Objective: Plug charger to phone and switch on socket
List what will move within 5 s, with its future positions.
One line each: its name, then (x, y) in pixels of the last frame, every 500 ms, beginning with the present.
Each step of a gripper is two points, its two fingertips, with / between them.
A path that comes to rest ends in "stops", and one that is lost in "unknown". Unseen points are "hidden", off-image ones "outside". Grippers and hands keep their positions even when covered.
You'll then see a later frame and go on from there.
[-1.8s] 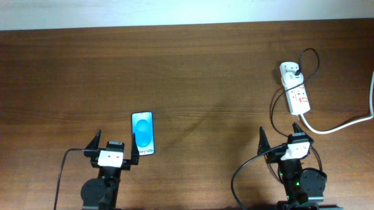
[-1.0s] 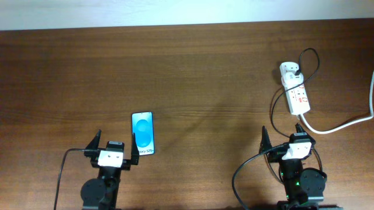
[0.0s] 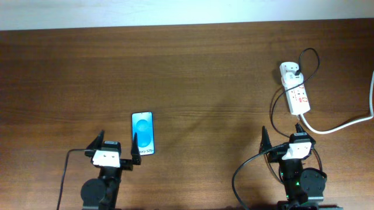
robot's left gripper: (103, 131)/(134, 133) (106, 133)/(138, 139) (102, 126)/(135, 131) (103, 116)/(135, 120) (106, 119)/(138, 122) (106, 103)/(137, 105) (108, 104)/(137, 106) (122, 113)/(149, 113) (130, 140)/(156, 139) (133, 139)/(152, 138) (141, 132)/(159, 129)

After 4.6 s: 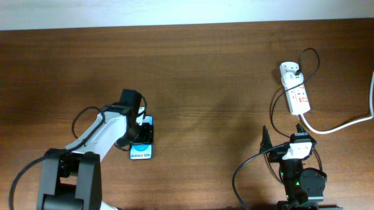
blue-screen Galaxy phone: (141, 138) (147, 128) (153, 118) (158, 108) (156, 104) (160, 96) (169, 94) (178, 95) (180, 99) (166, 101) (155, 106)
robot's left gripper: (133, 142)/(151, 141) (145, 125)/(163, 122) (151, 119)/(167, 111) (151, 116)/(168, 108) (152, 113)/(165, 99) (158, 105)/(166, 86) (172, 105)/(181, 87) (176, 93)/(183, 80) (152, 113)/(162, 94) (163, 105)/(163, 94) (165, 101)/(165, 100)
robot's right gripper: (265, 127)/(296, 125) (265, 127)/(296, 125) (259, 127)/(290, 121) (242, 138)/(256, 131) (205, 126)/(218, 120) (168, 115)/(183, 106) (175, 103)/(181, 99) (181, 100)/(182, 100) (186, 104)/(186, 105) (173, 109)/(173, 109) (170, 106)/(171, 114)

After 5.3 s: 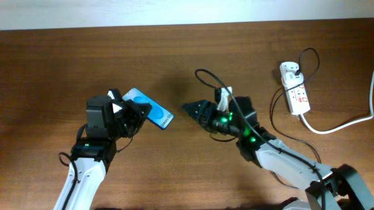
blue-screen Galaxy phone: (148, 109) (156, 115) (165, 121) (168, 116) (170, 104) (170, 104) (171, 106) stops
black charger cable: (286, 128) (286, 128) (286, 128) (278, 126) (260, 118) (254, 116) stops
robot's left gripper: (150, 107)/(150, 106) (161, 114)/(161, 114) (169, 121)/(170, 121) (171, 119)/(171, 119) (165, 94)/(165, 93) (174, 103)/(174, 103) stops
robot's right gripper: (183, 108)/(189, 115) (249, 134)/(278, 132) (261, 154)/(273, 152) (255, 149)/(255, 149) (202, 148)/(202, 148) (198, 146)/(199, 146) (193, 145)/(193, 145) (191, 146)/(191, 146) (189, 149)/(189, 149) (190, 149)/(190, 148) (189, 146)/(189, 146)

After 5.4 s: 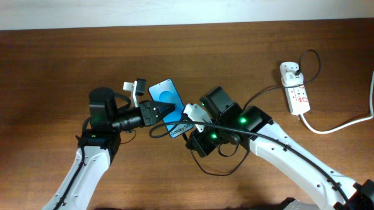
blue-screen Galaxy phone: (171, 109) (172, 105) (172, 103) (175, 107) (175, 120) (170, 111) (170, 106) (167, 109) (168, 112) (171, 113) (173, 113)
black charger cable: (252, 116) (252, 115) (252, 114) (252, 116) (248, 121) stops
robot's left gripper: (174, 107)/(174, 107) (176, 105)/(176, 105) (176, 102)/(177, 102) (179, 107)/(180, 107) (178, 119)/(178, 119) (180, 96)/(180, 96) (172, 106)/(172, 106) (162, 108)/(167, 107) (166, 113)/(171, 112) (164, 113)/(174, 110) (161, 115)/(174, 111)
robot's right gripper: (188, 146)/(188, 146) (183, 138)/(186, 137) (184, 134)/(184, 134) (188, 139)/(188, 139) (184, 99)/(187, 97) (254, 105)/(278, 107) (252, 116)/(280, 121) stops

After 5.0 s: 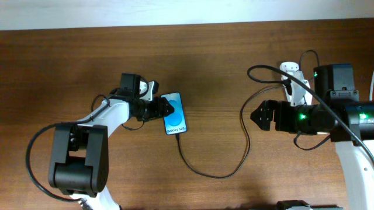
robot's left gripper: (161, 115)/(174, 111) (143, 118)/(165, 112) (112, 113)/(142, 109) (77, 165)/(115, 163) (67, 184)/(106, 178) (60, 203)/(100, 199) stops
robot's right gripper: (252, 117)/(281, 121) (252, 117)/(281, 121) (252, 117)/(280, 121) (252, 116)/(280, 120) (253, 89)/(280, 94) (310, 121)/(334, 133) (307, 85)/(307, 85) (304, 86)/(304, 87) (303, 84)/(303, 84) stops

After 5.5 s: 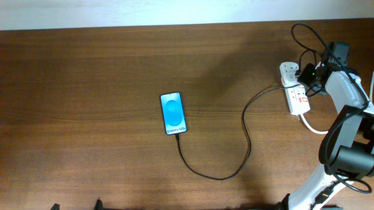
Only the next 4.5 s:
robot's right gripper: (307, 82)/(307, 82) (301, 85)/(301, 85) (300, 84)/(300, 84) (310, 79)/(310, 79) (300, 83)/(300, 83) (306, 84)/(306, 84) (328, 108)/(334, 109) outside (282, 128)/(319, 124) (259, 128)/(289, 122)

